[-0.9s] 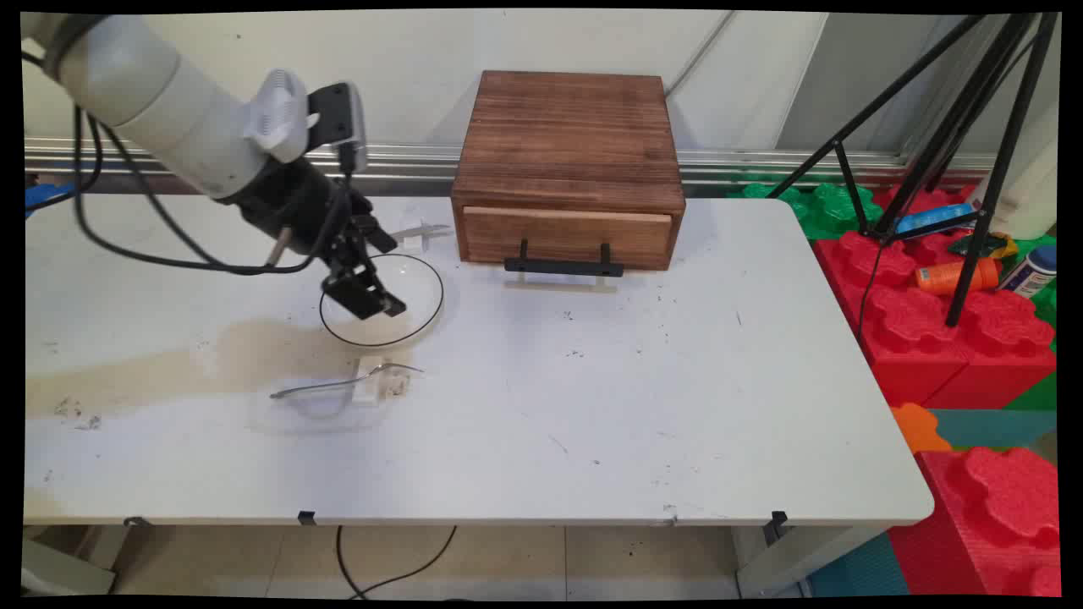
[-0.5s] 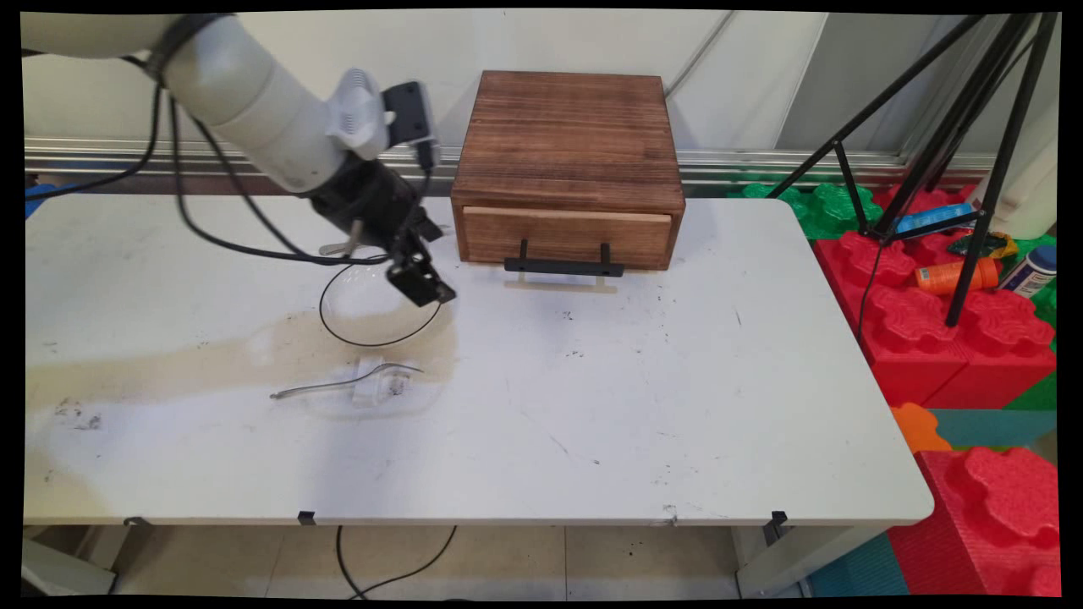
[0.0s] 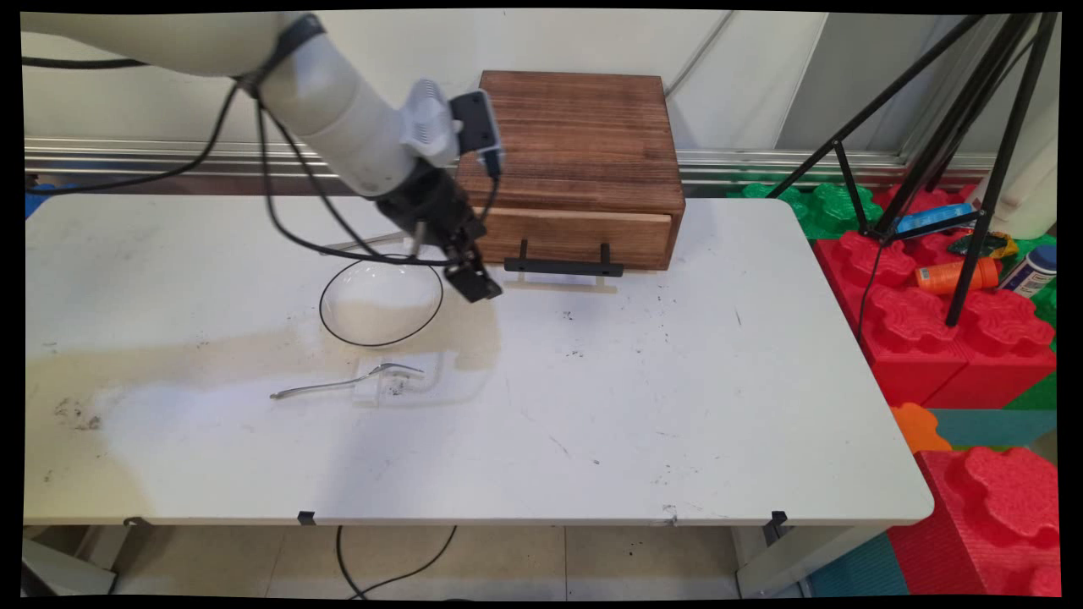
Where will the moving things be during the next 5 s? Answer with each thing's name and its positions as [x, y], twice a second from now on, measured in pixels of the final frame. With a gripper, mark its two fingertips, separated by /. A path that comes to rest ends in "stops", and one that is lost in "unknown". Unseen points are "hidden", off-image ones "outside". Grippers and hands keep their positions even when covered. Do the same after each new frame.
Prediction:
wooden drawer with black handle: [565, 233] [565, 233] [565, 233] [565, 233] [565, 233] [565, 241] [565, 251] [565, 264] [565, 277] [565, 290] [565, 299]
black robot gripper: [496, 293]/[481, 232] [542, 288]/[527, 230] [560, 297]/[546, 240] [576, 307]/[564, 251] [576, 318]/[565, 262] [567, 335]/[559, 278] [555, 358]/[549, 298] [544, 384]/[541, 321] [537, 419]/[535, 352] [530, 453]/[530, 382] [523, 477]/[523, 401]

